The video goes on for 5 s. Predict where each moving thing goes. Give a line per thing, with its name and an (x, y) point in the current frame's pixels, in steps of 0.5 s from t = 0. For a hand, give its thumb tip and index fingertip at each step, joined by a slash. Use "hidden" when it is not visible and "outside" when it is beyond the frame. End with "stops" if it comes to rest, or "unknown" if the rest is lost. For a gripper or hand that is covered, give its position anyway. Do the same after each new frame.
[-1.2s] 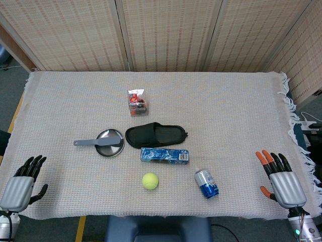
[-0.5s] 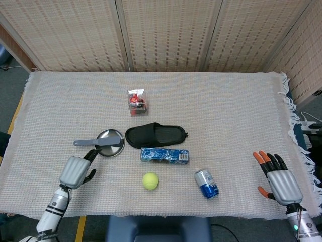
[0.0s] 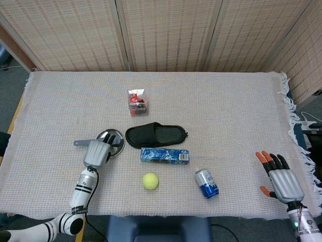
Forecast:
grey long-handled shoe brush: (98, 142) (98, 142) (97, 143) (98, 141) (107, 135) (114, 132) (117, 133) (127, 134) stops
left robot hand: (110, 154)/(115, 136) (110, 148)/(115, 133) (107, 146)/(109, 133) (109, 145)/(112, 132) (118, 140)/(122, 125) (124, 138)/(129, 122) (127, 138)/(131, 123) (137, 139)/(141, 126) (140, 141)/(142, 127) stops
right robot hand: (261, 187)/(257, 153) (262, 187)/(258, 152) (262, 187)/(258, 153) (254, 184)/(249, 151) (221, 158)/(211, 132) (192, 144)/(180, 126) (188, 151)/(174, 133) (189, 152)/(174, 134) (189, 151)/(175, 133) stops

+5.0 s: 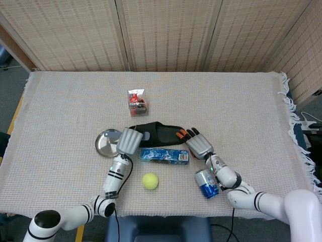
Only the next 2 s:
grey long-handled shoe brush: (127, 136) (121, 134) (112, 136) (100, 140) (97, 140)
left robot hand: (139, 141)/(140, 128) (133, 139)/(136, 126) (124, 141)/(127, 127) (113, 144)/(115, 131) (112, 144)/(114, 130)
right robot hand: (190, 150)/(177, 133) (190, 148)/(177, 131) (190, 147)/(178, 122) (191, 146)/(180, 117) (191, 147)/(179, 119)

